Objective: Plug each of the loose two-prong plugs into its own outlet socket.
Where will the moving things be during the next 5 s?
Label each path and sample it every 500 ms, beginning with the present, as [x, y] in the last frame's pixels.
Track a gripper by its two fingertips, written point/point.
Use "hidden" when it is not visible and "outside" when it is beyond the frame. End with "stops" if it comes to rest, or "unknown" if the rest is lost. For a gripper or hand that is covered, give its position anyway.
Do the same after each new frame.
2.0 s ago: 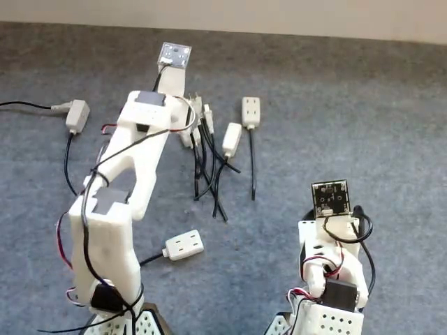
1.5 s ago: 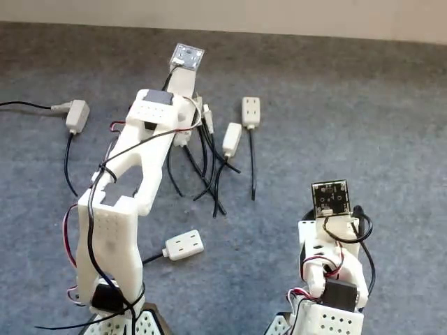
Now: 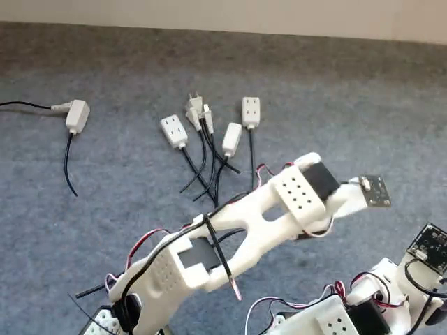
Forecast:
white two-prong plug with black cord: [269, 222] [261, 213] [256, 221] [260, 224] [260, 224] [260, 224] [260, 224] [260, 224] [260, 224] [260, 223] [260, 220]
left gripper: [285, 212]/[288, 223] [278, 198]/[281, 210] [268, 207]/[272, 222] [244, 199]/[253, 216] [192, 164]/[207, 177] [125, 170]/[149, 174] [109, 186]/[135, 183] stops
right gripper: [409, 262]/[417, 269] [401, 253]/[410, 260] [395, 246]/[405, 252] [387, 241]/[398, 247] [373, 232]/[385, 236] [337, 221]/[351, 224] [287, 213]/[303, 222] [258, 207]/[276, 221] [245, 207]/[264, 223] [255, 207]/[274, 226] [265, 205]/[277, 220]

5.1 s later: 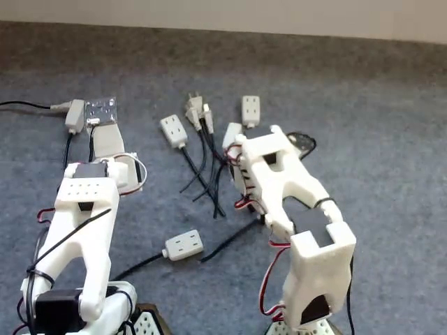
white two-prong plug with black cord: [260, 220] [266, 225] [272, 230] [288, 233] hidden hidden hidden hidden [237, 231] [243, 228] [206, 230]
left gripper: [108, 187]/[133, 184] [108, 187]/[134, 185] [108, 188]/[134, 185] [108, 187]/[133, 188] [132, 188]/[155, 196] [135, 199]/[180, 191] [142, 196]/[183, 197] [149, 192]/[186, 203] [146, 189]/[183, 203] [105, 186]/[155, 175] [85, 179]/[128, 173]
right gripper: [267, 204]/[277, 218] [263, 213]/[274, 215] [259, 221]/[270, 212] [266, 224]/[276, 214] [255, 239]/[263, 228] [226, 248]/[233, 236] [220, 244]/[227, 232] [214, 239]/[221, 227] [210, 235]/[217, 223] [216, 230]/[223, 218] [207, 235]/[208, 223]

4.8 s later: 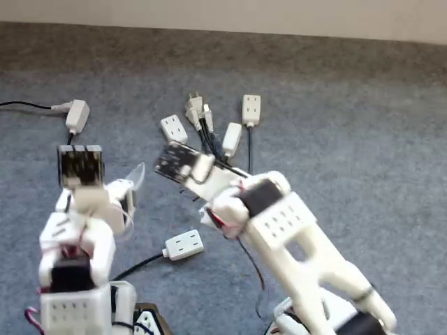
left gripper: [89, 176]/[144, 165] [81, 181]/[116, 179] [75, 180]/[119, 173] [74, 179]/[120, 171] [74, 179]/[120, 171] [74, 179]/[120, 171] [74, 179]/[120, 171] [74, 179]/[120, 171] [74, 179]/[120, 171] [79, 175]/[125, 169] [101, 181]/[141, 186]
right gripper: [212, 225]/[217, 213] [202, 245]/[199, 233] [196, 248]/[191, 237] [197, 245]/[192, 234] [197, 246]/[191, 234] [200, 248]/[195, 237] [202, 249]/[196, 238] [200, 251]/[195, 235] [197, 242]/[194, 222] [218, 186]/[226, 166] [253, 163]/[270, 148]

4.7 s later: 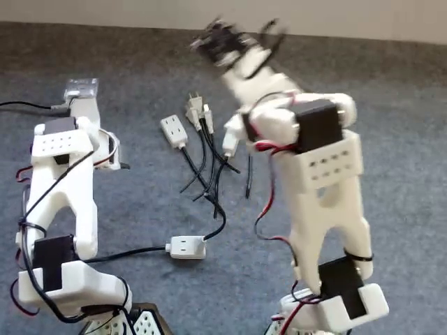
white two-prong plug with black cord: [207, 235] [207, 235] [207, 235] [207, 234] [205, 229] [197, 211] [189, 193] [181, 188] [134, 159] [28, 116] hidden
white outlet socket with black cord: [176, 248] [176, 248] [176, 248] [176, 248] [176, 248] [176, 244] [175, 241] [168, 238] [132, 212] [49, 167] hidden
left gripper: [83, 172]/[129, 167] [117, 190]/[150, 203] [151, 208]/[172, 238] [170, 223]/[183, 256] [178, 232]/[187, 259] [179, 229]/[188, 255] [180, 226]/[188, 251] [171, 223]/[181, 246] [131, 197]/[146, 217] [33, 152]/[53, 163] [0, 158]/[11, 161]
right gripper: [237, 144]/[254, 127] [266, 179]/[284, 167] [294, 214]/[313, 207] [305, 229]/[325, 224] stops

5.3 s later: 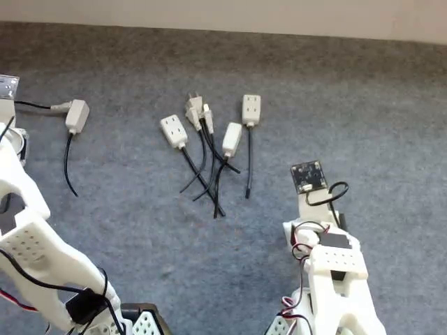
white outlet socket with black cord: [10, 162] [21, 160] stops
white outlet socket with black cord: [180, 142] [180, 142] [180, 142] [180, 142] [179, 139] [167, 138] hidden hidden [180, 262] stops
left gripper: [0, 149]/[20, 152] [2, 145]/[30, 147] [71, 117]/[108, 114] [148, 124]/[185, 125] [169, 124]/[188, 126] [163, 132]/[181, 137] [184, 172]/[199, 187] [191, 225]/[197, 246] [184, 248]/[186, 275] [168, 216]/[181, 248] [155, 155]/[181, 176]

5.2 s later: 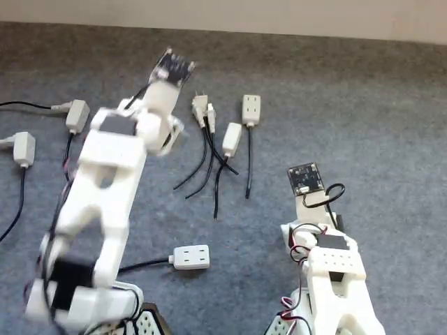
white two-prong plug with black cord: [200, 131] [200, 131] [200, 131] [189, 128] [173, 122] hidden hidden [240, 225] [254, 225] stops
white two-prong plug with black cord: [206, 119] [206, 119] [210, 114] [215, 110] [222, 109] stops
white two-prong plug with black cord: [211, 135] [211, 135] [214, 131] [216, 130] stops
left gripper: [154, 128]/[183, 138] [184, 119]/[210, 130] [192, 116]/[205, 124] [190, 114]/[200, 122] [184, 111]/[193, 120] [204, 139]/[212, 149] [231, 190]/[237, 202] [254, 224]/[255, 237] [255, 212]/[259, 229] [204, 200]/[217, 217] [119, 217]/[143, 226]
right gripper: [302, 233]/[321, 229] [302, 233]/[321, 229] [302, 233]/[321, 229] [302, 233]/[321, 229] [303, 233]/[322, 229] [328, 208]/[348, 206] [342, 192]/[362, 190] [320, 235]/[337, 231] [316, 235]/[333, 230] [308, 231]/[325, 225] [287, 221]/[303, 211]

